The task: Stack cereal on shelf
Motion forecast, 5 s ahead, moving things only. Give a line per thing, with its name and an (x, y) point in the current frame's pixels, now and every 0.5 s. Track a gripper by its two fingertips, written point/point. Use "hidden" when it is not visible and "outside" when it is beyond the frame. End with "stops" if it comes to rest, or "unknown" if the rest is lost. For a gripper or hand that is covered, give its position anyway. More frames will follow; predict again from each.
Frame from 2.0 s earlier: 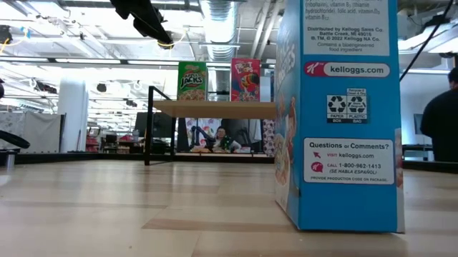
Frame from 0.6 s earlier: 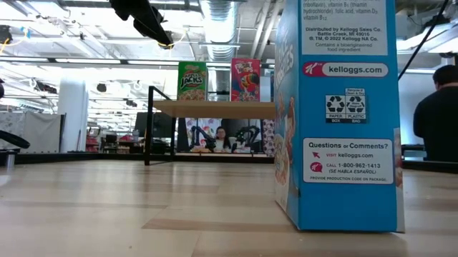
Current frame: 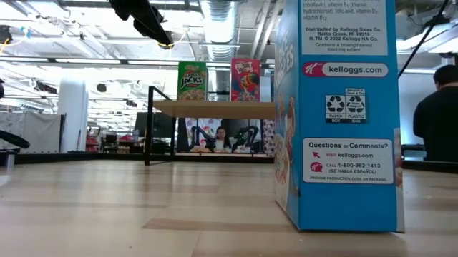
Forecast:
blue Rice Krispies box: (336, 109) (336, 109) (336, 109) (336, 109) (336, 109) (335, 108) (323, 89) (276, 42) (256, 25) (262, 21) (263, 23)
robot's right gripper: outside outside/(404, 25) outside/(402, 52) (277, 14)/(375, 53) (281, 15)/(365, 51) (284, 16)/(358, 49) outside/(342, 28) outside outside outside/(271, 17) (265, 4)/(269, 24)

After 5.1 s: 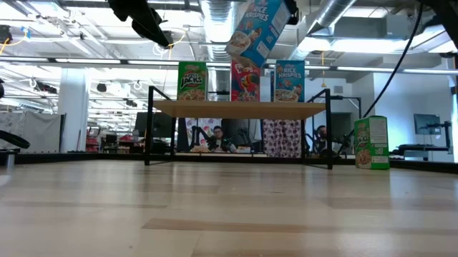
blue Rice Krispies box: (263, 24) (284, 8) (286, 4) (296, 34) (318, 71) (322, 95) (326, 114) (325, 126) (325, 136) stops
robot's right gripper: (268, 5)/(270, 24) outside/(288, 10) outside/(291, 3) (305, 7)/(304, 28) (328, 42)/(326, 60) (327, 63)/(323, 80) (332, 83)/(327, 97) (332, 92)/(326, 107) (336, 101)/(329, 116) (320, 65)/(319, 79) (337, 79)/(341, 92)

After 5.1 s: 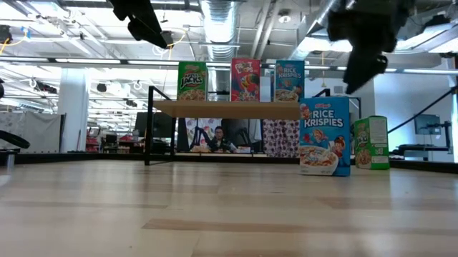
blue Rice Krispies box: (325, 136) (325, 136) (325, 136) (325, 136) (324, 136) (323, 119) (307, 78) (299, 69) (297, 71) (294, 74) (293, 76)
robot's left gripper: (167, 46)/(161, 32) (167, 46)/(161, 32) (167, 46)/(161, 32) (167, 46)/(161, 32) (167, 46)/(161, 32) (167, 46)/(161, 32) (167, 46)/(161, 32) (167, 50)/(168, 41) stops
robot's right gripper: (345, 87)/(347, 99) (352, 112)/(354, 123) (334, 121)/(338, 132) (327, 121)/(331, 130) (324, 120)/(328, 127) (322, 106)/(325, 114) (310, 61)/(309, 67) (302, 59)/(301, 63) (298, 58)/(297, 62) (296, 66)/(295, 70) (296, 69)/(296, 73)

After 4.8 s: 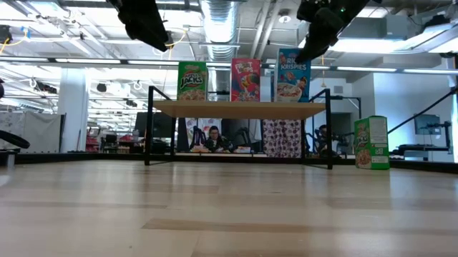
robot's right gripper: (295, 68)/(294, 72) (295, 69)/(295, 73) (303, 67)/(304, 73) (307, 68)/(311, 77) (301, 65)/(306, 78) (300, 69)/(308, 80) (297, 59)/(303, 74) (292, 71)/(300, 83) (294, 67)/(300, 81) (288, 50)/(291, 67) (282, 26)/(282, 49)

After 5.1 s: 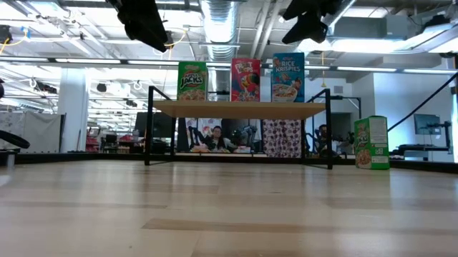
robot's left gripper: (166, 50)/(167, 41) (166, 50)/(167, 41) (166, 47)/(167, 33) (149, 21)/outside outside outside outside outside outside outside outside
robot's right gripper: (284, 22)/(283, 47) outside/(278, 22) outside outside outside outside outside/(297, 0) outside/(287, 11) outside/(276, 22) outside/(269, 30) outside/(269, 30)

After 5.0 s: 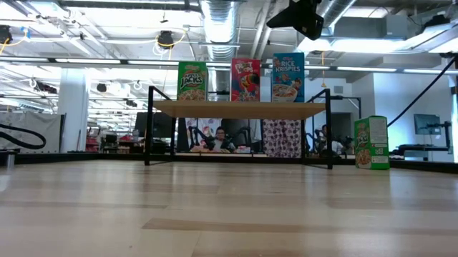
red Froot Loops box: hidden hidden hidden hidden hidden hidden hidden hidden (38, 47) (168, 48) (213, 51)
robot's left gripper: outside outside outside outside outside outside outside outside outside (169, 21)/(162, 7) (205, 27)/(206, 22)
robot's right gripper: outside/(269, 30) outside/(267, 28) outside/(267, 26) outside/(268, 25) outside/(269, 23) outside/(269, 23) outside/(269, 23) outside/(264, 16) outside/(255, 3) outside outside

